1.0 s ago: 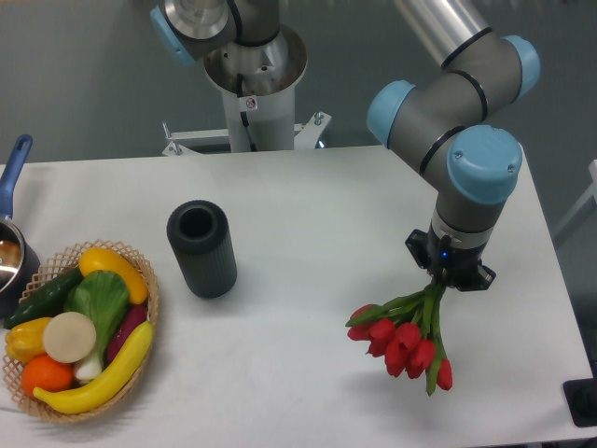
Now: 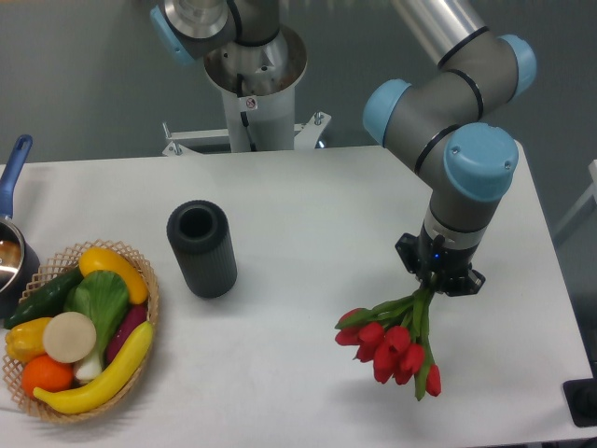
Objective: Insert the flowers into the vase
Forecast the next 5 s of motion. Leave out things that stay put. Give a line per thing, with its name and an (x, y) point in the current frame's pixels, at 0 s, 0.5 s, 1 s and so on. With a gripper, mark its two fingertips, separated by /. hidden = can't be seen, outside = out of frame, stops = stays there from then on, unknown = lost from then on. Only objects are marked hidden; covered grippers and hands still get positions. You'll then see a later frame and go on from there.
red tulip bouquet: (395, 339) (369, 346) (335, 324) (308, 278) (284, 226) (255, 173) (223, 128) (204, 117) (198, 124) (193, 136) (190, 152)
gripper: (430, 292)/(424, 288) (397, 306)/(392, 303) (347, 304)/(343, 302) (299, 288)/(295, 285) (276, 267)/(271, 262) (245, 227)/(240, 221) (212, 187)/(206, 181) (198, 181)/(191, 174) (195, 185)/(189, 177) (193, 194)/(186, 186) (192, 205)/(186, 198)

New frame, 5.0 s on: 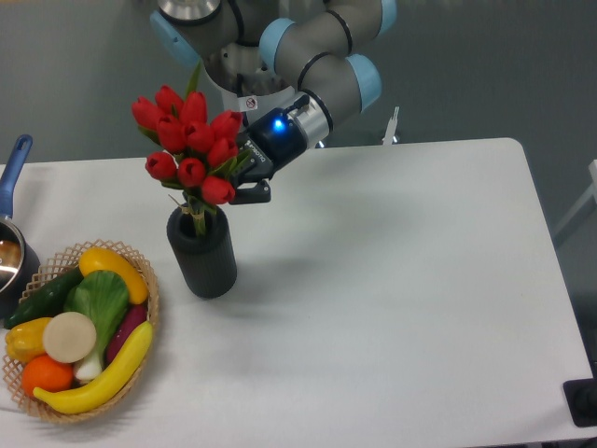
red tulip bouquet: (190, 152) (188, 171) (188, 179) (185, 187) (180, 195) (175, 199) (172, 203) (172, 203) (172, 203) (172, 203) (172, 208)
gripper: (192, 205)/(186, 198) (192, 216)/(186, 208) (195, 223)/(188, 214) (196, 227)/(185, 214) (199, 229)/(184, 211) (210, 234)/(181, 199) (218, 234)/(184, 194) (232, 226)/(196, 188) (272, 215)/(229, 182) (348, 214)/(298, 187) (424, 223)/(367, 198)

